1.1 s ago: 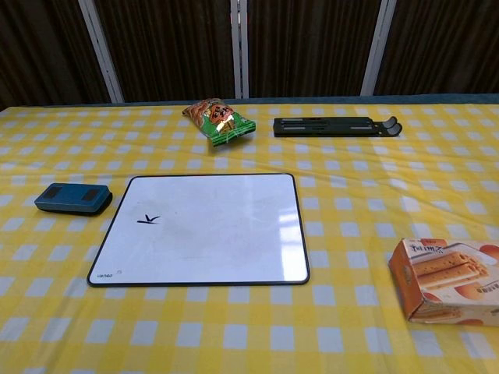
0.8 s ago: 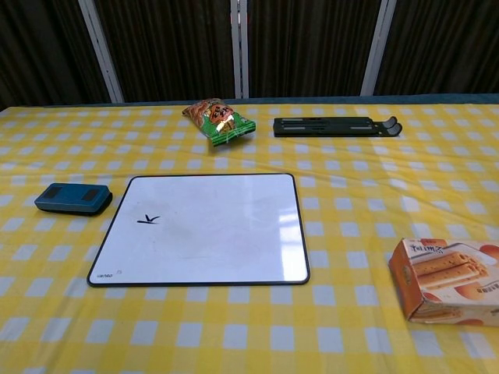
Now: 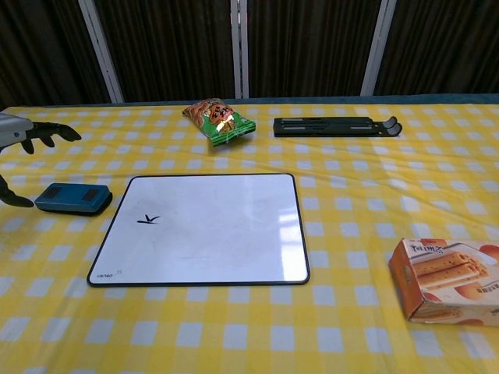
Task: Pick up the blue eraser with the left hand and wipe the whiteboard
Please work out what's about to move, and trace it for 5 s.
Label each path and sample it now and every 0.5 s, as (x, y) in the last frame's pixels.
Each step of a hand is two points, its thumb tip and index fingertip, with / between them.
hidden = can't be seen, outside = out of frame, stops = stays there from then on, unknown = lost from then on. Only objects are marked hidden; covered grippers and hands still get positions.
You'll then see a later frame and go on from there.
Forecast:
blue whiteboard eraser: (74, 199) (74, 199) (70, 196) (117, 184) (163, 204) (175, 228) (161, 220) (155, 213) (168, 228) (137, 207) (149, 221)
left robot hand: (32, 204)/(80, 139) (54, 208)/(93, 161) (50, 208)/(87, 181) (105, 197)/(133, 167) (155, 216)/(179, 187) (167, 242)/(193, 212) (155, 234)/(176, 203) (149, 228)/(170, 197) (161, 243)/(185, 212) (133, 222)/(153, 192) (143, 236)/(166, 205)

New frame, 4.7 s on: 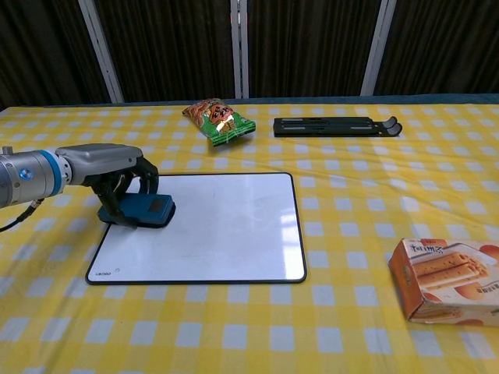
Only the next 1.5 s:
blue whiteboard eraser: (136, 210) (157, 228) (103, 193) (68, 201)
left robot hand: (133, 225)/(153, 194) (151, 244)/(175, 212) (100, 208)/(119, 177) (49, 204)/(88, 147)

